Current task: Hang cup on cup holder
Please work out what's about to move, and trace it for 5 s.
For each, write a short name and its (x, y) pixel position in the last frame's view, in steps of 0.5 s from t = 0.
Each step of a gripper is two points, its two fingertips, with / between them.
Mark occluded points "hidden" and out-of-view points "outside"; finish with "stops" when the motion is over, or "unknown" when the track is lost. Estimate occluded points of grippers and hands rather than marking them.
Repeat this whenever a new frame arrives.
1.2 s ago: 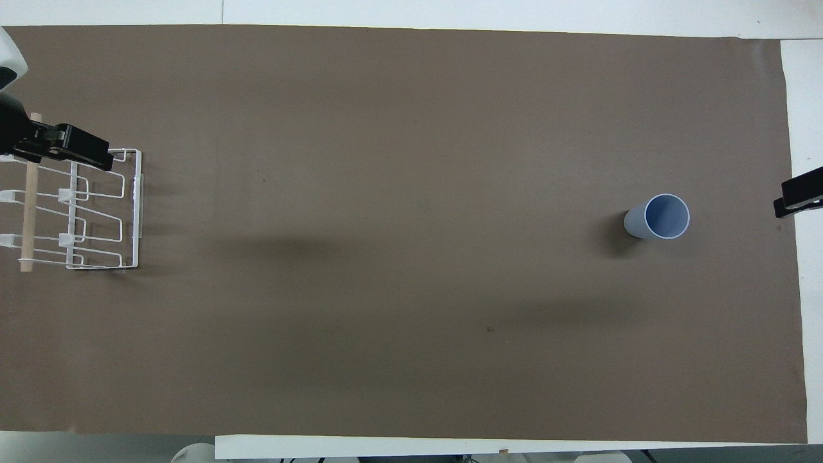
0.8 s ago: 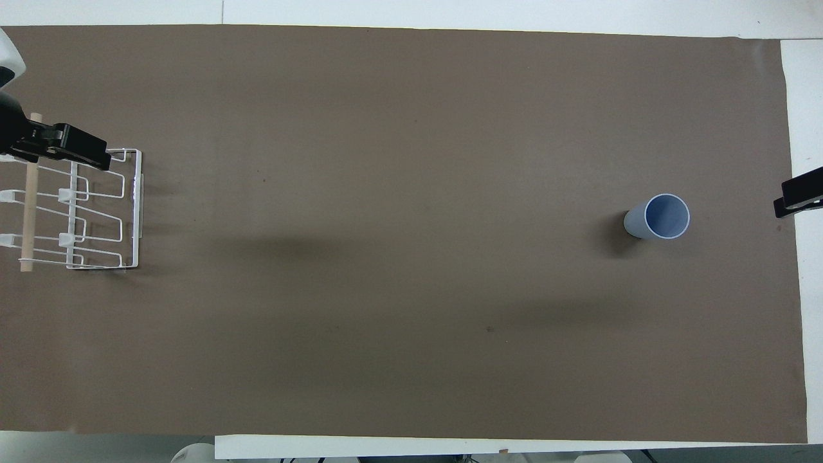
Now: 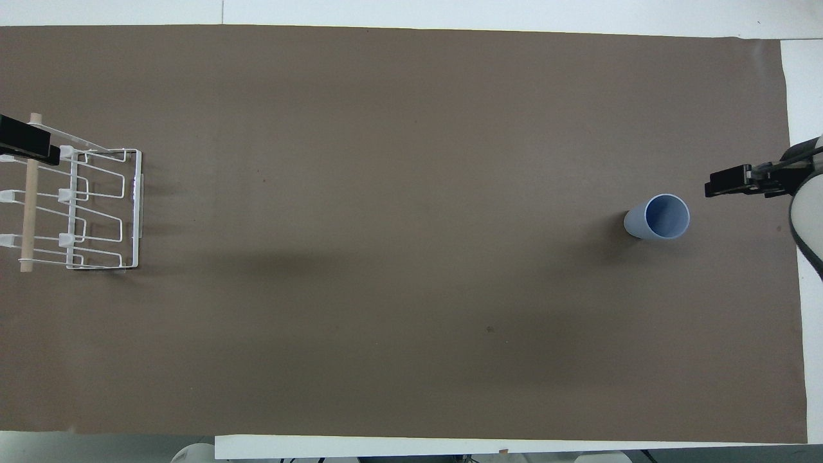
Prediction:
blue plastic cup: (658, 217) (658, 217) (658, 220) (635, 212) (531, 190) (361, 184) (293, 196) (279, 204) (273, 210) (270, 210) (244, 201)
robot's left gripper: (45, 157)/outside (30, 161)/outside (31, 162)/outside (35, 167)/outside (44, 158)/outside (136, 126)/(93, 184) (208, 141)/(192, 217) (239, 148)/(232, 220) (247, 179)/(234, 246) (253, 182)/(245, 231) (223, 169)/(214, 218)
robot's right gripper: (770, 190)/(712, 190) (714, 211)/(668, 214) (684, 221)/(666, 223) (656, 215)/(654, 216) (542, 195)/(541, 195) (369, 192)/(367, 191) (322, 205)/(320, 203) (287, 228)/(285, 226) (289, 226)/(288, 224) (291, 226)/(289, 224) (305, 226)/(288, 208)

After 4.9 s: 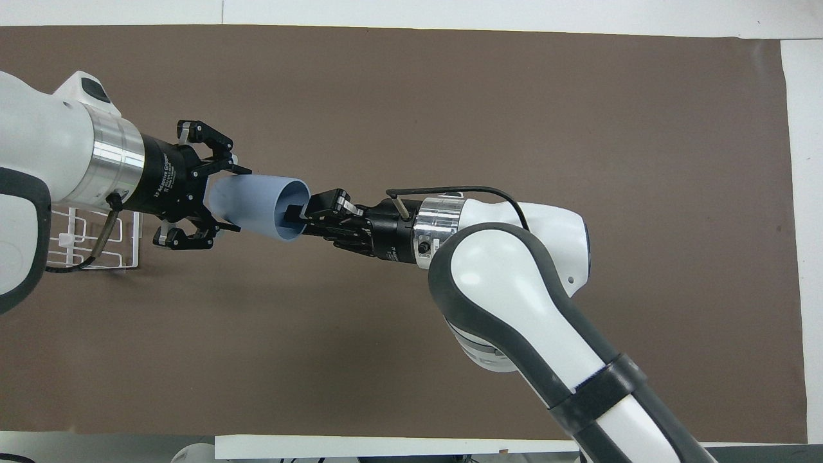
blue plastic cup: (260, 206) (202, 188) hidden hidden hidden (46, 130) hidden (85, 159) (85, 159) (89, 160) (92, 161)
robot's left gripper: (237, 175)/(228, 224) (148, 153)/(135, 199) (24, 104)/outside outside (30, 105)/(9, 143) (37, 110)/(18, 147) (52, 113)/(33, 165) (24, 84)/(4, 140) (37, 114)/outside (39, 141)/outside (58, 171)/outside
robot's right gripper: (299, 226)/(287, 214) (369, 214)/(341, 184) (571, 199)/(536, 190) (696, 174)/(647, 175) outside/(772, 175) outside/(769, 198) outside/(767, 209) outside/(766, 217) stops

